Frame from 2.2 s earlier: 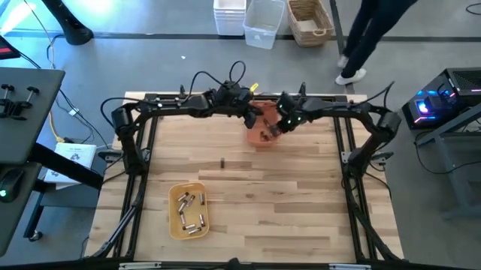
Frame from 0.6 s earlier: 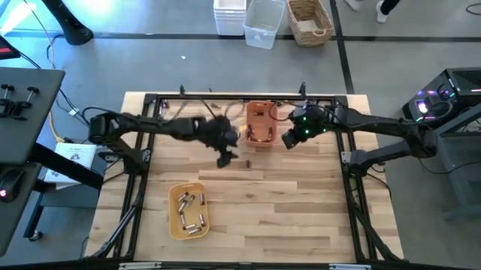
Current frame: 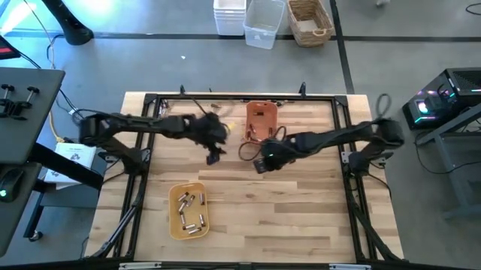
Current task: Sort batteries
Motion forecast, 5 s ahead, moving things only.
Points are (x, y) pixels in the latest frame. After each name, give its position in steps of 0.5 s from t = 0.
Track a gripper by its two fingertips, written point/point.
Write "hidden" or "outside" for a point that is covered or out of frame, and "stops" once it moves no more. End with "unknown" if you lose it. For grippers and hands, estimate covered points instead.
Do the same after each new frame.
small dark battery: hidden (248, 169) (253, 164) (253, 151) (253, 139) stops
robot's left gripper: (225, 144)/(226, 153) (208, 143)/(208, 143) (211, 143)/(211, 143) (214, 139)/(214, 139) (214, 128)/(214, 128) (217, 125)/(217, 125) (217, 120)/(217, 120) (218, 118)/(218, 118) (219, 109)/(219, 109) (219, 104)/(219, 104) (219, 104)/(219, 104)
robot's right gripper: (264, 168)/(264, 168) (260, 166)/(262, 165) (264, 164)/(273, 161) (280, 170)/(281, 169) (269, 132)/(270, 132) (257, 132)/(262, 128) (263, 103)/(270, 99) (282, 102)/(289, 101) (285, 102)/(291, 100) (288, 106)/(291, 100) (290, 115)/(293, 109)

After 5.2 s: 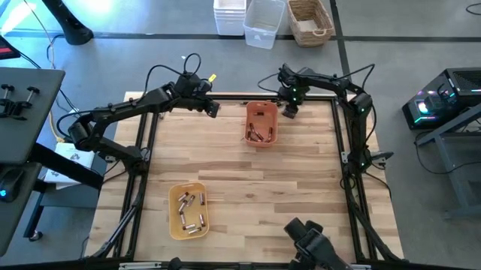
small dark battery: hidden hidden hidden (285, 115) (280, 115) (272, 117) (263, 128) (267, 132) stops
robot's left gripper: (219, 105)/(219, 105) (219, 105)/(219, 105) (219, 105)/(219, 105) (218, 105)/(218, 105) (218, 104)/(218, 104) (208, 93)/(208, 93) (178, 105)/(183, 107) (163, 111)/(172, 114) (162, 108)/(171, 109) (162, 110)/(168, 111) (166, 112)/(171, 113)
robot's right gripper: (290, 114)/(293, 108) (292, 115)/(294, 111) (285, 111)/(286, 107) (286, 114)/(287, 113) (289, 114)/(290, 113) (262, 119)/(263, 118) (257, 127)/(262, 121) (257, 116)/(262, 110) (255, 118)/(259, 111) stops

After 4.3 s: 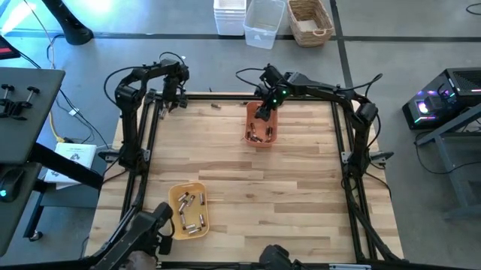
silver battery: (163, 113) (164, 114) (166, 115) (167, 117) (167, 118) (168, 121) (170, 120) (176, 123) (183, 142) (183, 171) (183, 200)
robot's left gripper: (161, 111)/(167, 112) (164, 111)/(170, 112) (167, 113)/(173, 115) (165, 115)/(170, 117) (164, 115)/(169, 118) (169, 119)/(170, 119) (168, 118)/(169, 118) (175, 115)/(176, 116) (183, 144)/(184, 145) (180, 201)/(180, 202) (187, 201)/(188, 205)
robot's right gripper: (255, 118)/(259, 111) (257, 120)/(262, 114) (256, 119)/(261, 113) (256, 118)/(261, 113) (254, 123)/(259, 117) (256, 128)/(260, 122) (257, 128)/(261, 122) (259, 123)/(263, 117) (259, 116)/(264, 110) (255, 114)/(257, 108) (255, 118)/(258, 112)

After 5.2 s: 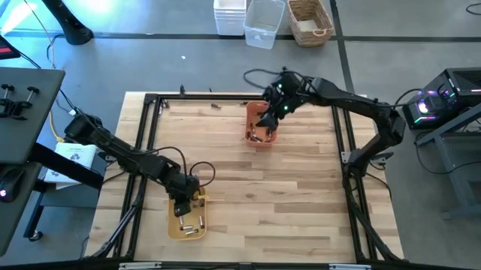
silver battery: (183, 212) (194, 204) (198, 201) stops
small dark battery: hidden (279, 103) (279, 104) (280, 104) (280, 105) (282, 109) (285, 112) (280, 117) (266, 127) (258, 131) (256, 132)
robot's left gripper: (186, 203)/(187, 208) (193, 183)/(196, 188) (213, 139)/(218, 139) (214, 130)/(218, 132) (212, 133)/(216, 134) (210, 132)/(215, 134) (212, 127)/(216, 128) (201, 104)/(204, 105) (198, 109)/(201, 113) (199, 113)/(201, 117) (199, 107)/(203, 110)
robot's right gripper: (256, 125)/(260, 118) (272, 98)/(280, 94) (288, 104)/(293, 97) (286, 108)/(285, 99) (280, 110)/(279, 101) (280, 111)/(279, 104) (282, 114)/(283, 111) (285, 108)/(285, 108) (257, 123)/(258, 122) (262, 120)/(268, 114) (282, 100)/(282, 100)

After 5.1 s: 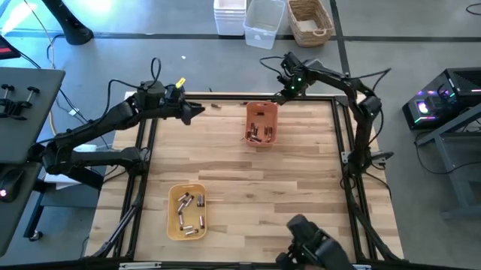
salmon-red plastic tray: (262, 124) (262, 124) (262, 124) (270, 125) (279, 127) (290, 129) (300, 130) stops
small dark battery: (254, 139) (254, 139) (254, 139) (263, 140) (272, 141) (280, 142) (289, 143) stops
small dark battery: (267, 132) (267, 132) (267, 132) (271, 133) (277, 134) (287, 136) (297, 137) stops
small dark battery: (256, 132) (256, 132) (256, 132) (264, 133) (273, 134) (284, 135) (294, 137) stops
robot's left gripper: (201, 105)/(205, 108) (208, 105)/(212, 108) (208, 102)/(211, 105) stops
robot's right gripper: (282, 101)/(282, 101) (260, 95)/(260, 95) (238, 117)/(238, 117) (245, 126)/(245, 126) (260, 127)/(260, 127) (273, 128)/(273, 128) (282, 128)/(282, 128) (262, 103)/(262, 103) (263, 102)/(264, 100) (262, 107)/(262, 100) (264, 113)/(265, 107)

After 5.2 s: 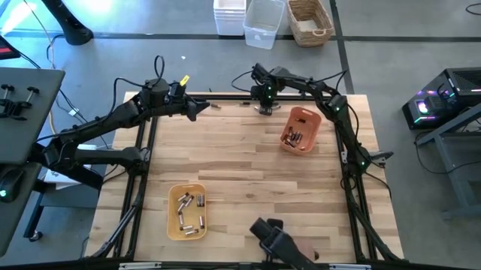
small dark battery: (265, 110) (268, 105) (286, 125) (294, 135) (303, 133) stops
slim grey battery: (276, 107) (280, 113) (285, 121) stops
small dark battery: (274, 103) (274, 103) (274, 103) (274, 103) hidden hidden hidden hidden (270, 110) (274, 102) (287, 127)
robot's right gripper: (265, 111)/(265, 110) (264, 100)/(264, 99) (289, 122)/(290, 122) (296, 128)/(301, 124) (273, 100)/(278, 93) (272, 107)/(272, 99) (274, 111)/(275, 104) (271, 109)/(273, 106) (270, 107)/(271, 105) (272, 98)/(272, 97) (285, 122)/(285, 121)

